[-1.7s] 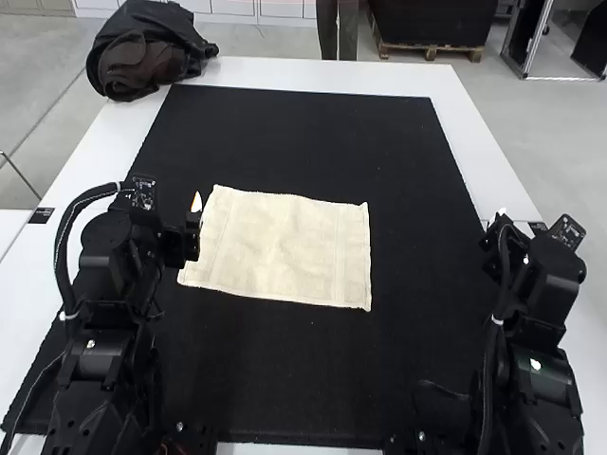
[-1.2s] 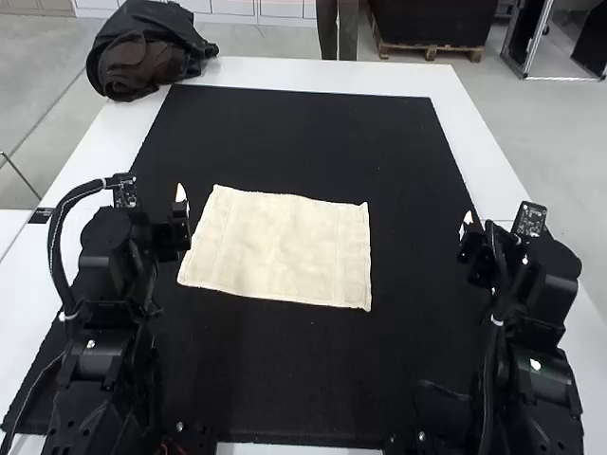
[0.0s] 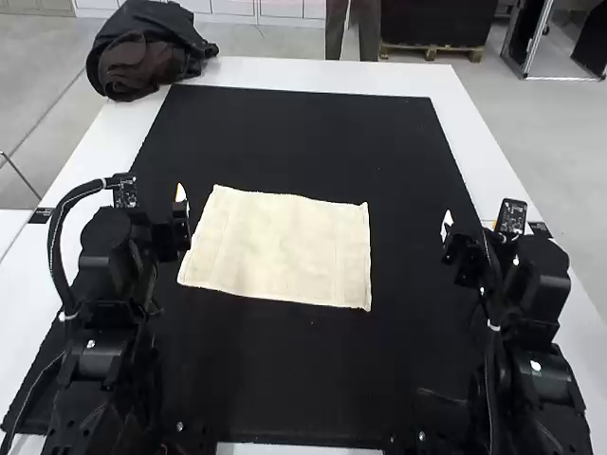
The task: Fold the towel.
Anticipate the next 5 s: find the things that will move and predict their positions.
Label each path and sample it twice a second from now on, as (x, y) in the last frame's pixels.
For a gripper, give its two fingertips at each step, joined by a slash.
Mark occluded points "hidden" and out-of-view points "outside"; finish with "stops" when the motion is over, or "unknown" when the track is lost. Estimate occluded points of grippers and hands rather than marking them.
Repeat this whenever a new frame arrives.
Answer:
robot's left gripper: (131, 197)/(180, 189) (131, 197)/(180, 188) (131, 197)/(180, 189) (131, 198)/(180, 188) (125, 177)/(176, 172) (102, 89)/(161, 89) (141, 106)/(186, 108) (161, 153)/(201, 157) (173, 175)/(211, 177) (182, 191)/(217, 192) (185, 190)/(219, 192)
robot's right gripper: (451, 213)/(498, 216) (450, 213)/(497, 216) (450, 213)/(497, 216) (450, 213)/(497, 216) (456, 192)/(508, 188) (472, 126)/(529, 115) (436, 137)/(474, 138) (408, 163)/(442, 160) (377, 183)/(408, 176) (364, 187)/(393, 181) (360, 189)/(388, 183)

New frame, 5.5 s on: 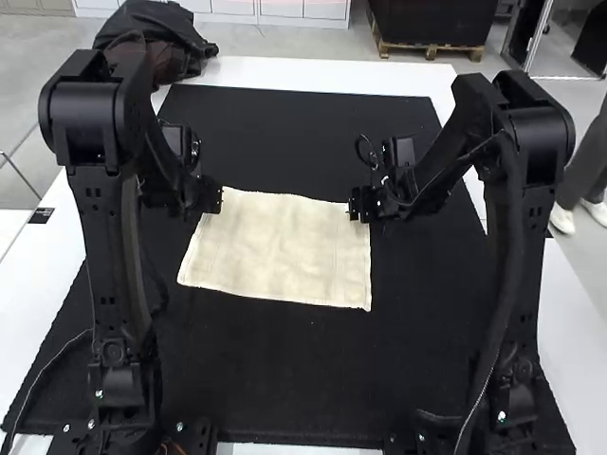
cream towel: (282, 247) (282, 247) (282, 247) (282, 245) (282, 242) (282, 240) (282, 236) (283, 239) (283, 244) (283, 252) (283, 260)
robot's left gripper: (186, 190)/(220, 191) (189, 190)/(221, 191) (190, 195)/(221, 196) (209, 196)/(209, 196) (209, 194)/(209, 194) (208, 182)/(208, 182) (207, 173)/(207, 173) (207, 180)/(207, 180) (196, 190)/(196, 190) (193, 201)/(193, 201) (193, 220)/(193, 220)
robot's right gripper: (348, 203)/(376, 196) (349, 210)/(377, 204) (349, 210)/(377, 204) (363, 209)/(363, 209) (363, 208)/(363, 208) (366, 185)/(366, 185) (369, 174)/(369, 174) (371, 182)/(371, 182) (374, 194)/(374, 194) (376, 210)/(376, 210) (380, 224)/(380, 224)

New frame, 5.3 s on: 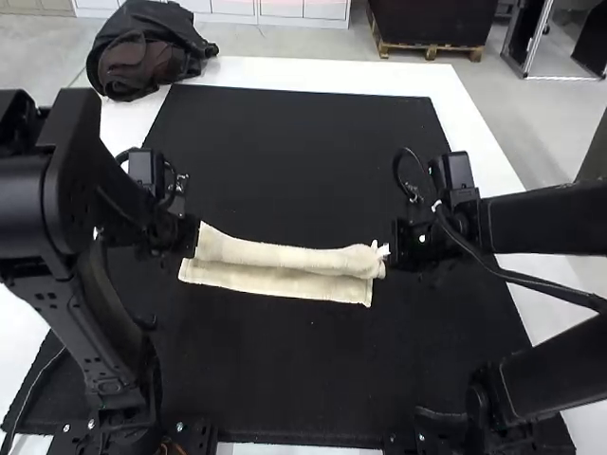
robot's left gripper: (193, 235)/(193, 235) (192, 243)/(192, 243) (163, 234)/(202, 242) (160, 223)/(199, 232) (159, 222)/(199, 228) (153, 222)/(194, 227) (157, 228)/(198, 227) (156, 241)/(196, 239) (151, 251)/(190, 249) (170, 247)/(204, 239) (163, 223)/(197, 216)
robot's right gripper: (380, 246)/(380, 246) (379, 263)/(379, 263) (369, 265)/(393, 264) (367, 255)/(395, 253) (359, 264)/(388, 259) (357, 272)/(385, 267) (354, 277)/(382, 271) stops

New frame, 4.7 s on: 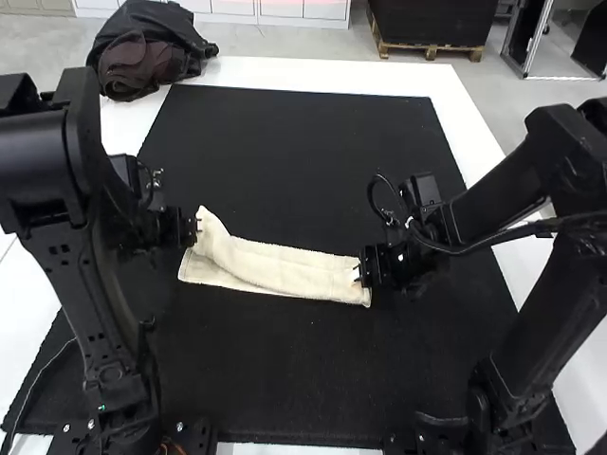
cream towel: (274, 266) (272, 266) (272, 266) (275, 267) (276, 265) (277, 263) (275, 263) (263, 261) (249, 259) (241, 258) (233, 257)
robot's left gripper: (169, 230)/(202, 223) (156, 223)/(190, 214) (145, 216)/(181, 207) (129, 201)/(166, 189) (129, 201)/(166, 189) (128, 202)/(165, 190) (124, 204)/(162, 191) (121, 204)/(160, 192) (124, 211)/(163, 199) (129, 217)/(167, 206) (129, 218)/(167, 207)
robot's right gripper: (353, 275)/(381, 270) (353, 275)/(381, 270) (353, 274)/(381, 269) (369, 267)/(370, 266) (362, 251)/(362, 251) (361, 232)/(361, 232) (335, 220)/(335, 220) (299, 217)/(299, 217) (264, 219)/(264, 219) (236, 217)/(236, 217) (211, 217)/(211, 217)

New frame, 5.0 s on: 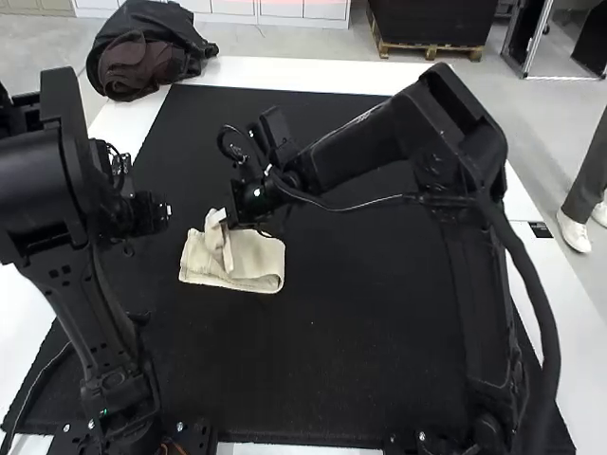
robot's left gripper: (129, 218)/(167, 207) (129, 221)/(168, 210) (129, 221)/(168, 210) (128, 217)/(167, 206) (127, 212)/(166, 202) (124, 205)/(164, 195) (122, 200)/(163, 190) (118, 155)/(161, 145) (147, 125)/(192, 117) (138, 98)/(187, 88) (110, 50)/(168, 40)
robot's right gripper: (211, 217)/(211, 217) (192, 211)/(192, 211) (173, 209)/(201, 204) (197, 197)/(197, 197) (210, 225)/(210, 225) (222, 252)/(222, 252) (225, 251)/(225, 251) (258, 97)/(258, 97) (331, 22)/(338, 25) outside/(400, 21) outside/(465, 1)

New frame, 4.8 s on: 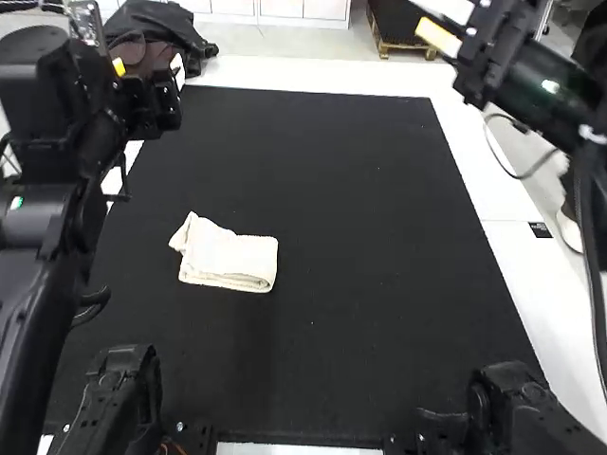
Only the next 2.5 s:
robot's left gripper: (124, 68)/(178, 57) (82, 32)/(149, 25) (50, 21)/(125, 10) (87, 94)/(152, 93) (94, 134)/(154, 127) (116, 199)/(166, 186)
robot's right gripper: outside/(428, 11) (491, 8)/(513, 9) (557, 10)/outside (497, 120)/(559, 126) (478, 158)/(534, 164) (460, 210)/(510, 214)

